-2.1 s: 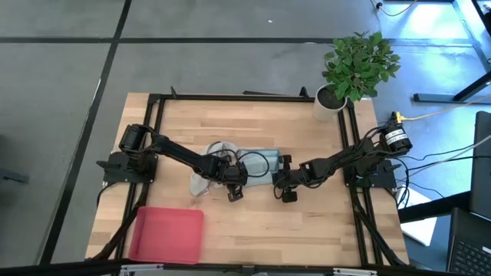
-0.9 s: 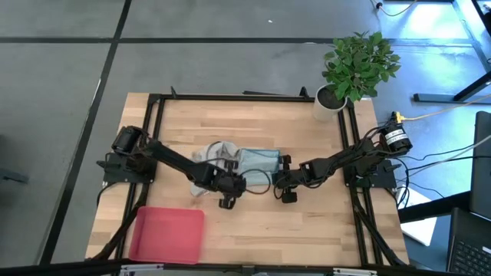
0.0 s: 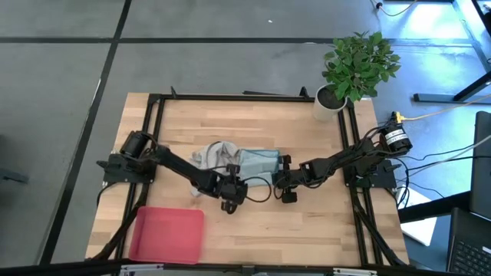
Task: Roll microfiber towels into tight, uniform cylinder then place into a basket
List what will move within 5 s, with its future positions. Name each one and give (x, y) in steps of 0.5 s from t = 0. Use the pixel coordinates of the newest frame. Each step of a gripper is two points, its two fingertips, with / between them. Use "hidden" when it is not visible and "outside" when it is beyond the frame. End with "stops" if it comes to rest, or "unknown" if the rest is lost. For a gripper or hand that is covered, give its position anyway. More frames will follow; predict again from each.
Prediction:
light blue microfiber towel: (258, 167) (259, 167) (260, 172) (260, 175) (262, 180) (262, 179) (265, 177) (265, 176) (268, 175) (266, 176) (264, 177)
robot's left gripper: (242, 184)/(241, 189) (241, 185)/(241, 185) (240, 190)/(240, 190) (240, 196)/(240, 196) (244, 201)/(244, 201) (250, 193)/(250, 193) (251, 180)/(251, 180) (253, 176)/(253, 176) (258, 170)/(258, 170) (253, 175)/(253, 175) (248, 188)/(248, 188)
robot's right gripper: (275, 181)/(275, 181) (275, 181)/(275, 181) (278, 189)/(278, 189) (278, 185)/(278, 184) (282, 192)/(282, 191) stops

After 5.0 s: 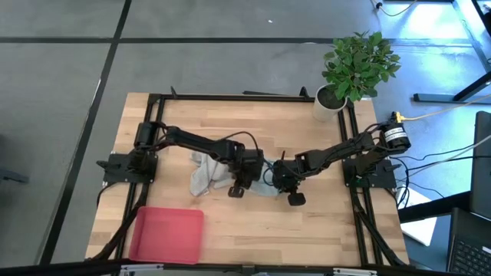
robot's left gripper: (248, 188)/(248, 188) (254, 177)/(254, 177) (254, 169)/(254, 169) (253, 171)/(253, 171) (253, 172)/(253, 172) (253, 172)/(253, 172) (252, 175)/(252, 175) (252, 177)/(252, 177) stops
robot's right gripper: (282, 193)/(282, 193) (281, 193)/(281, 193) (281, 194)/(281, 193) (281, 195)/(281, 193) (281, 194)/(280, 189) (288, 190)/(287, 185) (292, 191)/(291, 186) (286, 202)/(284, 197) (283, 203)/(280, 195) (279, 195)/(276, 185) (279, 192)/(278, 184)

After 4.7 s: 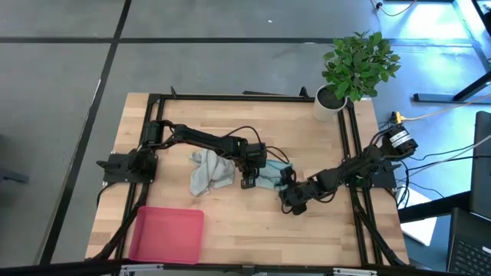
light blue microfiber towel: (273, 175) (272, 175) (271, 177) (269, 180) (268, 180) (268, 179) (267, 177) (266, 175) (265, 173) stops
robot's right gripper: (279, 194)/(276, 185) (280, 189)/(279, 184) (281, 193)/(280, 193) (281, 197)/(280, 196) (279, 189)/(279, 189) (285, 191)/(285, 190) (285, 190)/(285, 189) (281, 179)/(281, 179) (280, 177)/(280, 176) stops

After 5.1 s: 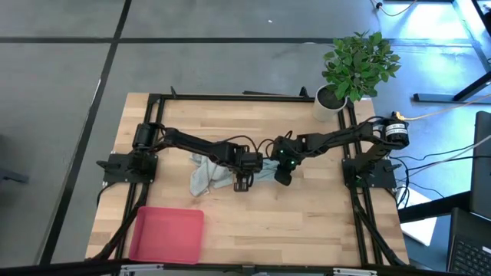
robot's left gripper: (248, 173)/(248, 173) (247, 172)/(247, 175) (248, 175)/(248, 179) stops
robot's right gripper: (279, 175)/(279, 175) (279, 176)/(279, 175) (279, 176)/(279, 175) (279, 176)/(279, 175) (278, 176)/(279, 175) (278, 176)/(278, 175) (278, 176)/(278, 175) (274, 177)/(275, 172) (281, 174)/(280, 169) (284, 184)/(281, 177) (281, 185)/(278, 179)

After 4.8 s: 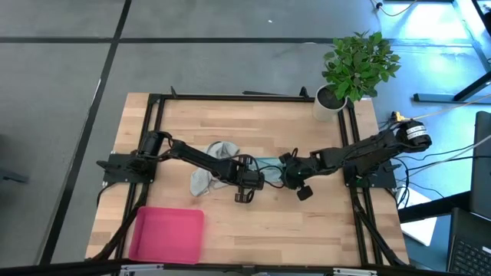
light blue microfiber towel: (265, 170) (266, 169) (266, 167) (265, 168) (261, 174) (259, 173) (256, 171) stops
robot's left gripper: (248, 181)/(248, 181) (248, 181)/(248, 181) (248, 181)/(248, 181) (248, 184)/(248, 184) (244, 193)/(244, 193) (244, 192)/(244, 192) (244, 191)/(244, 191) (243, 195)/(243, 195) stops
robot's right gripper: (283, 185)/(280, 179) (282, 183)/(280, 177) (281, 177)/(281, 175) (281, 180)/(281, 180) (276, 186)/(276, 186) (272, 174)/(272, 174) (271, 168)/(271, 168) (269, 171)/(269, 171) (265, 166)/(265, 166) (263, 162)/(263, 162) (262, 163)/(262, 163)

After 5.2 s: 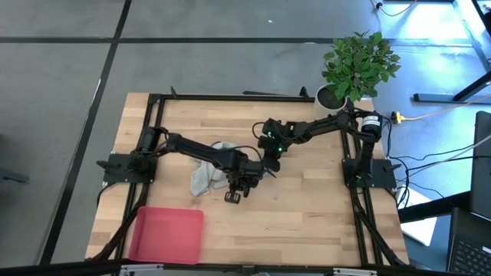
robot's left gripper: (240, 191)/(240, 191) (240, 176)/(240, 176) (238, 164)/(238, 164) (238, 164)/(238, 164) (238, 164)/(238, 164) (238, 165)/(238, 165) (239, 167)/(239, 167) stops
robot's right gripper: (262, 164)/(262, 164) (262, 163)/(262, 163) (263, 164)/(263, 164) (261, 167)/(262, 166) (265, 157)/(265, 154) (281, 143)/(282, 140) (288, 163)/(287, 159) (287, 170)/(286, 166) stops

